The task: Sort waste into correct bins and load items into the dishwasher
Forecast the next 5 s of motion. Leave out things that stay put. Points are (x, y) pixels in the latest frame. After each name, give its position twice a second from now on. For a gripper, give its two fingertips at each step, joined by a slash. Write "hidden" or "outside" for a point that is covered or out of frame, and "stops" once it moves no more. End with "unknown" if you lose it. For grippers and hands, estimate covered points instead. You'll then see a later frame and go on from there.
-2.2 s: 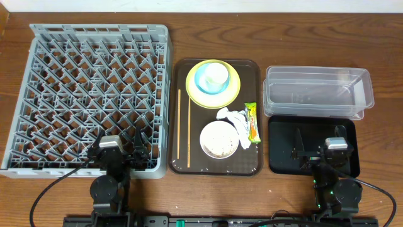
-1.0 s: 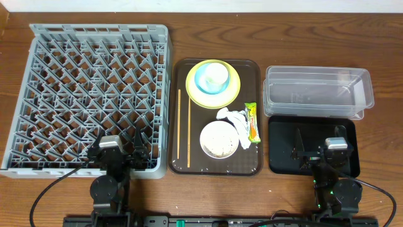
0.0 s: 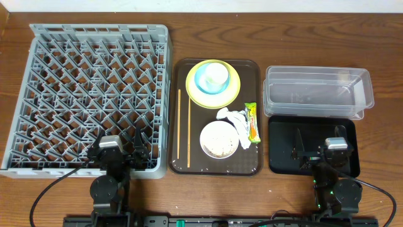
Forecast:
robot's left gripper: (104, 131)/(137, 128) (104, 131)/(137, 128) (104, 131)/(137, 128) (104, 131)/(137, 128) (104, 131)/(137, 128) (96, 127)/(132, 124) (133, 78)/(165, 89) (167, 131)/(177, 129) (175, 138)/(182, 139) (198, 150)/(205, 152) (207, 155)/(208, 156)

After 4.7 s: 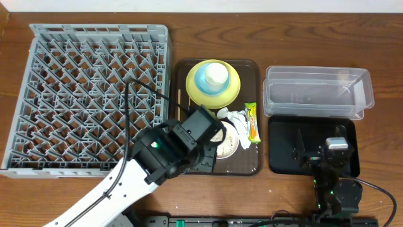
white bowl: (219, 139) (219, 139) (219, 139) hidden (219, 139) (219, 139) (219, 139) (219, 139) (219, 139) (215, 140) (207, 141)
robot's left gripper: (203, 153)/(205, 154) (209, 154)/(211, 155) (209, 154)/(216, 156) (210, 158)/(225, 163) (175, 133)/(191, 134) (96, 141)/(128, 126) stops
robot's right gripper: (299, 129)/(334, 127) (299, 129)/(334, 127) (299, 129)/(334, 127) (299, 129)/(334, 127) (299, 129)/(334, 127) (290, 129)/(325, 123) (286, 125)/(318, 117) (285, 109)/(291, 110) (250, 130)/(250, 130) (241, 131)/(241, 131) (228, 139)/(228, 139)

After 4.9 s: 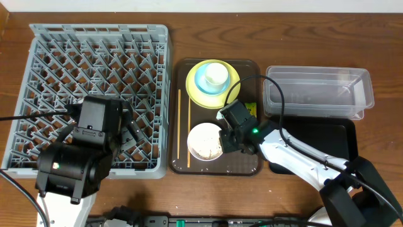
yellow-green snack wrapper: (253, 122) hidden hidden hidden hidden hidden hidden hidden (256, 96) (297, 82) (314, 97)
robot's right gripper: (227, 139)/(227, 139) (237, 129)/(238, 128) (246, 126)/(251, 124) (249, 125)/(252, 125) (250, 127)/(254, 127) (251, 129)/(256, 129) (247, 126)/(258, 126) (253, 129)/(257, 129) (245, 93)/(245, 93) (308, 83)/(308, 83) (311, 79)/(315, 88)

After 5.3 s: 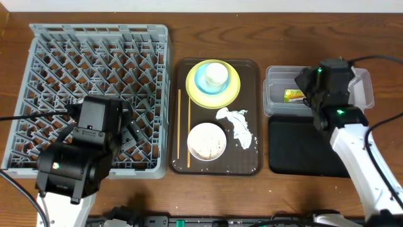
crumpled white napkin: (237, 125) (237, 125) (237, 125) (234, 127) (241, 94) (275, 84) (298, 96) (309, 101) stops
robot's right gripper: (304, 67)/(312, 78) (243, 118)/(262, 114) (227, 132)/(248, 122) (234, 129)/(238, 127) (238, 103)/(238, 103) (320, 80)/(320, 80) (306, 72)/(327, 92) (323, 86)/(356, 101) (297, 131)/(326, 132) (239, 136)/(239, 136) (221, 146)/(221, 146)

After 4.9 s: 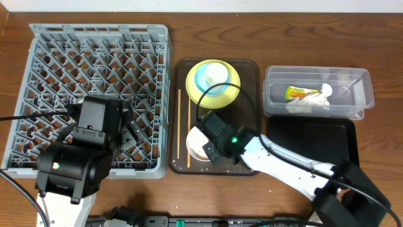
white bowl: (206, 142) (227, 146) (228, 145) (228, 145) (228, 145) (228, 145) (228, 145) (231, 142) (252, 138) (299, 133) (314, 140)
robot's right gripper: (216, 146)/(216, 146) (242, 135)/(242, 135) (209, 137)/(226, 128) (206, 166)/(215, 159) (211, 166)/(218, 160) (214, 165)/(220, 160) (215, 167)/(222, 161) (220, 163)/(220, 163) (227, 137)/(227, 137) (277, 117)/(277, 117) (305, 137)/(305, 137)

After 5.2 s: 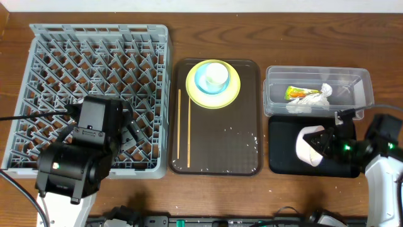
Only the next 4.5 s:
white bowl: (312, 146) (307, 126) (307, 126) (307, 128) (310, 126) (309, 116) (268, 117) (229, 135) (219, 143) (218, 143)
robot's right gripper: (305, 136)/(305, 136) (309, 123)/(309, 123) (313, 121)/(313, 121) (315, 121)/(315, 121) (316, 120)/(316, 120) (320, 111)/(320, 111) (265, 95)/(265, 95) (207, 147)/(207, 147) (201, 151)/(222, 139) (294, 120)/(326, 127)

